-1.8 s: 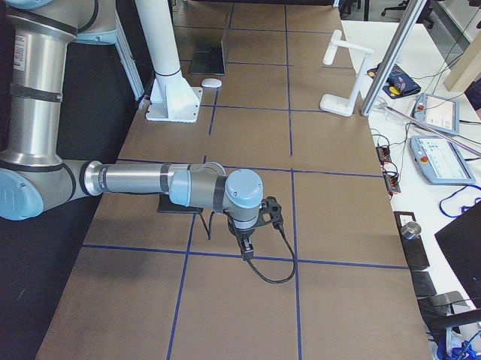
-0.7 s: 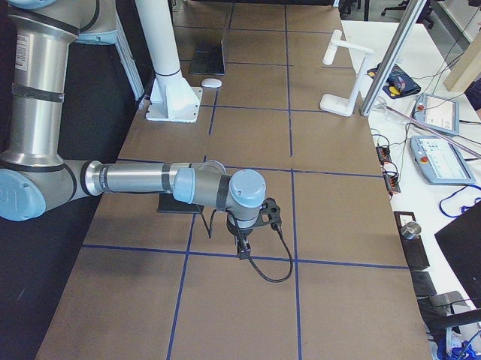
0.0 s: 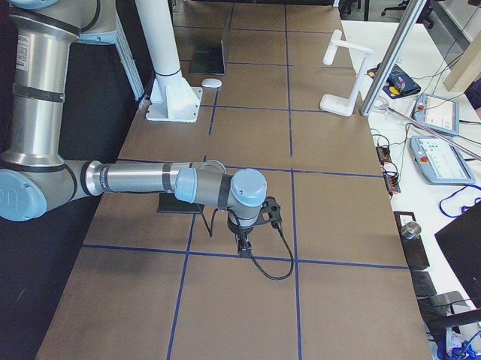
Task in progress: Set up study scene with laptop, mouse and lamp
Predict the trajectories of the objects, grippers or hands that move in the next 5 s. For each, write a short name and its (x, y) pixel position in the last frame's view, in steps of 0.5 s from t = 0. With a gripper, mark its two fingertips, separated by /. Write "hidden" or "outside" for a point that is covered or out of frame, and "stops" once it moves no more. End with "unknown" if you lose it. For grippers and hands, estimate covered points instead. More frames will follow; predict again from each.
grey laptop: (210, 52) (210, 52) (210, 52) (210, 52) (210, 52) (210, 52) (211, 52) (222, 51) (234, 50) (245, 53) (258, 69)
robot's left gripper: outside/(251, 1) (247, 1)/(245, 4) (234, 8)/(238, 13) (225, 18)/(235, 23) (219, 22)/(232, 26) (217, 25)/(231, 28) (218, 31)/(226, 32) (225, 30)/(226, 30) (236, 22)/(237, 22) (253, 30)/(254, 30) (269, 45)/(270, 45)
robot's right gripper: (235, 226)/(241, 252) (235, 223)/(241, 249) (235, 222)/(242, 249) (237, 220)/(244, 246) (241, 217)/(249, 243) (242, 213)/(251, 238) (242, 211)/(252, 236) (242, 212)/(251, 237) (241, 214)/(250, 239) stops

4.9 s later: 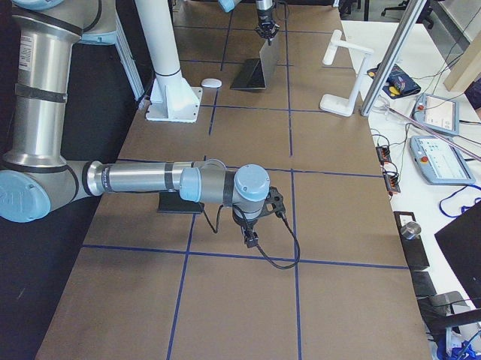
grey laptop: (257, 66) (264, 84) (270, 99) (272, 100) (273, 102) stops
robot's left gripper: (267, 43)/(268, 43) (280, 56)/(281, 56) (287, 71)/(288, 71) (290, 76)/(291, 76) (290, 77)/(291, 77) (294, 77)/(299, 76) (290, 72)/(306, 70) (281, 65)/(298, 63) (268, 62)/(284, 60) (248, 62)/(263, 63) (228, 67)/(238, 71)
robot's right gripper: (239, 217)/(248, 241) (238, 217)/(245, 242) (237, 219)/(244, 245) (237, 220)/(244, 245) (237, 219)/(244, 245) (238, 219)/(245, 244) (239, 214)/(247, 239) (244, 203)/(249, 229) (242, 192)/(242, 215) (225, 192)/(222, 214) (209, 196)/(207, 217)

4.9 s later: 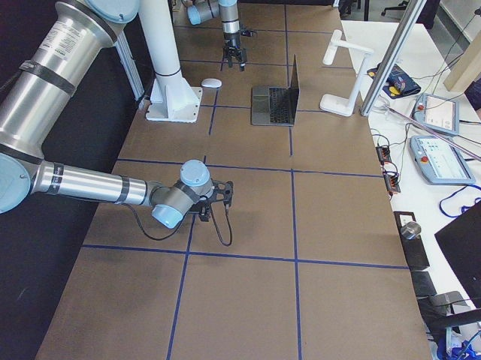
black mouse pad: (180, 200) (180, 200) (180, 200) (180, 200) (181, 198) (182, 194) (204, 180) (233, 161) (262, 143) (269, 141) (272, 142)
robot's left gripper: (230, 66)/(240, 70) (223, 70)/(231, 74) (220, 67)/(229, 71) (221, 64)/(230, 68) (220, 60)/(229, 63) (220, 58)/(228, 60) (219, 59)/(227, 62) (216, 60)/(223, 65) (213, 59)/(216, 67) (213, 57)/(213, 66) (206, 59)/(204, 69)
robot's right gripper: (211, 196)/(209, 217) (201, 197)/(199, 218) (197, 197)/(194, 216) (195, 200)/(193, 216) (194, 203)/(192, 218) (195, 205)/(195, 206) (213, 181)/(213, 181) (247, 161)/(247, 161) (278, 149)/(278, 149) (287, 145)/(287, 145) (291, 136)/(289, 148)

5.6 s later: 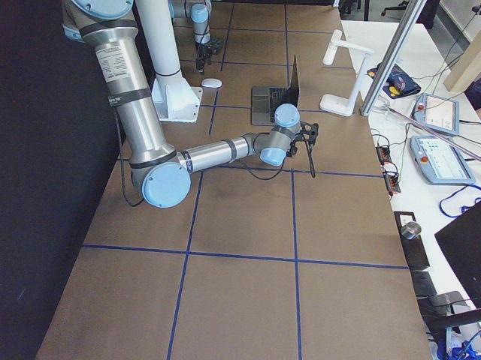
white computer mouse: (211, 83) (211, 83) (211, 83) (211, 83) (212, 83) (214, 82) (221, 84) (236, 92) (249, 105) (261, 122) (271, 137)
robot's left gripper: (208, 64)/(201, 73) (209, 75)/(205, 84) (210, 75)/(207, 85) (210, 75)/(208, 84) (210, 76)/(208, 85) (210, 78)/(208, 85) (219, 79)/(218, 84) (235, 87)/(234, 92) (251, 107)/(250, 114) (264, 125)/(263, 132) (269, 132)/(269, 139)
robot's right gripper: (296, 134)/(292, 153) (296, 134)/(292, 153) (295, 132)/(290, 151) (294, 132)/(290, 151) (294, 132)/(290, 151) (294, 133)/(290, 152) (293, 134)/(289, 153) (292, 138)/(287, 158) (292, 143)/(287, 162) (292, 145)/(287, 164) (292, 147)/(286, 166)

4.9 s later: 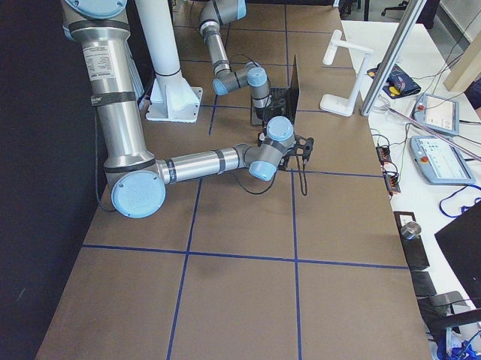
robot's left gripper: (269, 131)/(269, 139) (271, 134)/(271, 142) (273, 132)/(272, 142) (270, 122)/(270, 133) (264, 100)/(263, 109) (266, 69)/(265, 76) (276, 37)/(272, 45) (280, 10)/(274, 17) outside outside outside
robot's right gripper: (292, 147)/(286, 166) (291, 147)/(286, 166) (291, 148)/(285, 167) (292, 148)/(286, 168) (296, 151)/(291, 171) (303, 160)/(298, 182) (304, 179)/(303, 203) (295, 207)/(300, 232) (282, 221)/(289, 247) (277, 226)/(283, 252) (273, 231)/(278, 257)

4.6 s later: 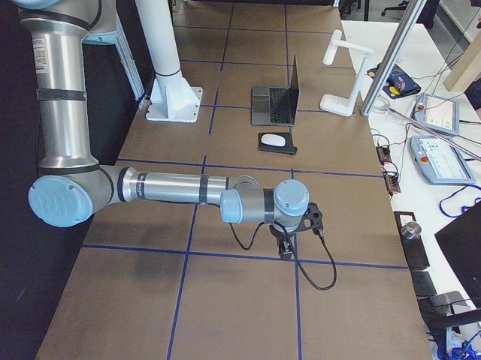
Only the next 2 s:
robot's right gripper: (276, 227)/(282, 253) (271, 232)/(277, 258) (265, 236)/(270, 262) stops

